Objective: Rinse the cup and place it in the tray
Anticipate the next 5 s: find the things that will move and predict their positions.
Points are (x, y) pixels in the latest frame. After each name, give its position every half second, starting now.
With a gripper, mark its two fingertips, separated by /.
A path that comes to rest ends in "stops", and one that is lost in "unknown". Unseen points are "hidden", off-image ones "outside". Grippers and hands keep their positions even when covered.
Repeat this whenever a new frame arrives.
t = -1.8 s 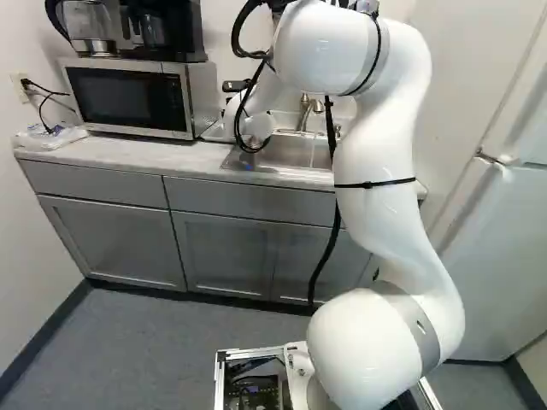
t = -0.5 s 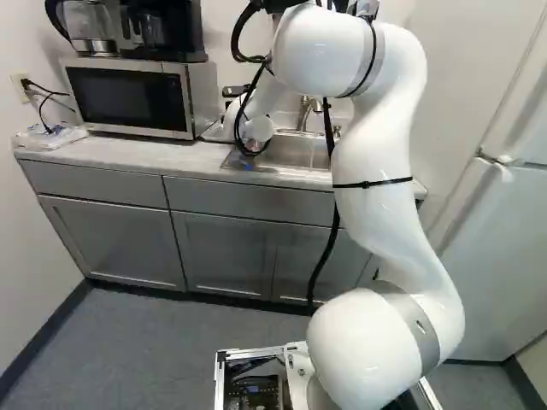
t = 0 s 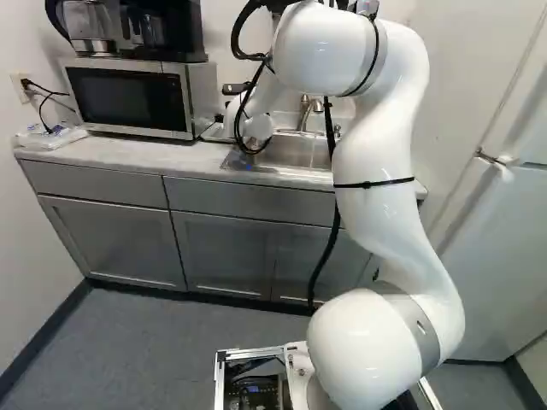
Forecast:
robot gripper: (221, 118)/(250, 119) (220, 113)/(255, 114) (220, 105)/(256, 107) (221, 98)/(257, 100) (226, 90)/(262, 92) (234, 83)/(270, 85) (245, 76)/(281, 79) (256, 69)/(291, 73) (266, 68)/(302, 72) (271, 73)/(307, 77) (275, 76)/(310, 80)

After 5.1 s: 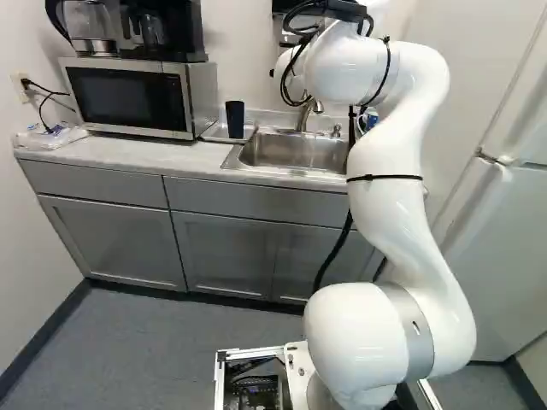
robot gripper: (275, 77)/(310, 80) (275, 79)/(310, 82) (276, 81)/(311, 85) (277, 84)/(312, 87) (278, 85)/(313, 88) (282, 85)/(318, 88) (287, 85)/(323, 89) (290, 89)/(328, 94) (293, 99)/(332, 103) (295, 116)/(335, 120) (296, 129)/(337, 132)

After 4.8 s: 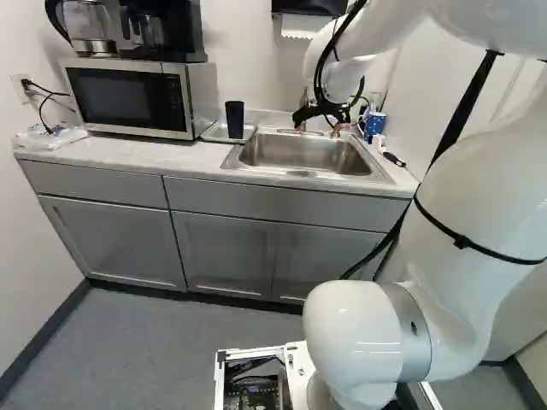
dark blue cup: (235, 120) (235, 120) (235, 120) (237, 119) (239, 118) (241, 118) (244, 116) (246, 114) (250, 112) (254, 109) (258, 108)

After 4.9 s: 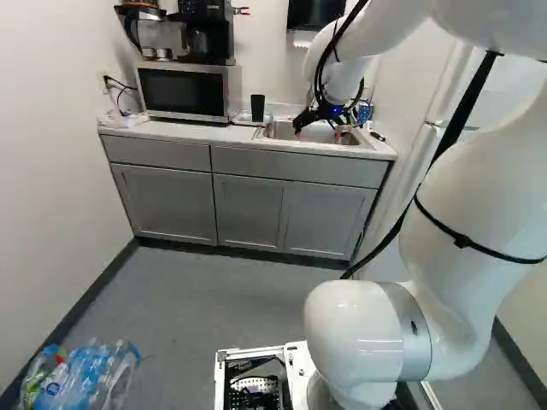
robot gripper: (297, 137)/(337, 139) (297, 138)/(336, 140) (297, 139)/(336, 141) (295, 142)/(334, 146) (291, 149)/(331, 156) (288, 158)/(329, 169) (285, 168)/(327, 179) (284, 176)/(329, 187) (282, 182)/(330, 190) (281, 184)/(331, 191) (280, 186)/(332, 192)

